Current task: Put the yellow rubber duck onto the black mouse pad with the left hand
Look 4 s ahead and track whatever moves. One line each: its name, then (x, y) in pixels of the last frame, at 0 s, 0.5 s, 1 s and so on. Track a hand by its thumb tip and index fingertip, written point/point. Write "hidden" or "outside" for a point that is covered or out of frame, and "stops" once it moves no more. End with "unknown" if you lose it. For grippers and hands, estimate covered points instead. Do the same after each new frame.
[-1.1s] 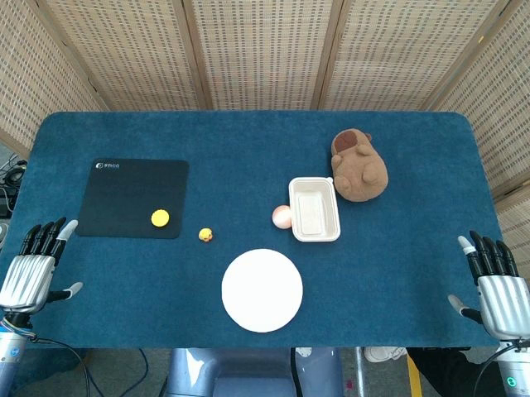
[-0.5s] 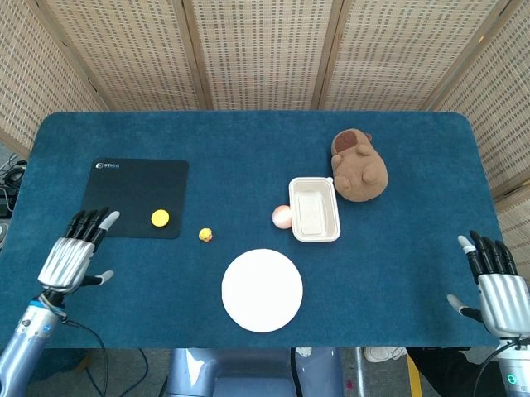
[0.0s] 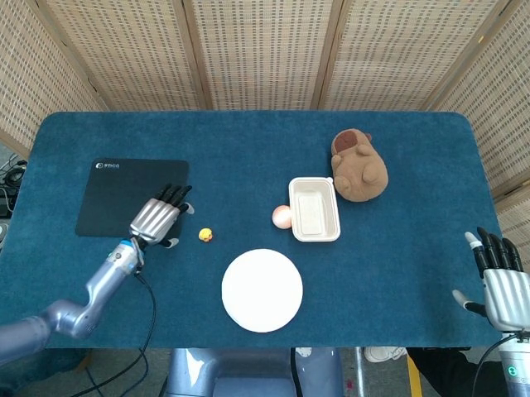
yellow rubber duck: (205, 235) (205, 235) (205, 235) (198, 227) (176, 215) (147, 216) (157, 218) stops
left robot hand: (176, 241)/(192, 211) (195, 241)/(209, 218) (201, 242)/(211, 226) (197, 234)/(205, 221) (175, 223)/(183, 208) (147, 223)/(152, 208) (154, 224)/(161, 204) (143, 224)/(147, 169) (81, 263)/(66, 199)

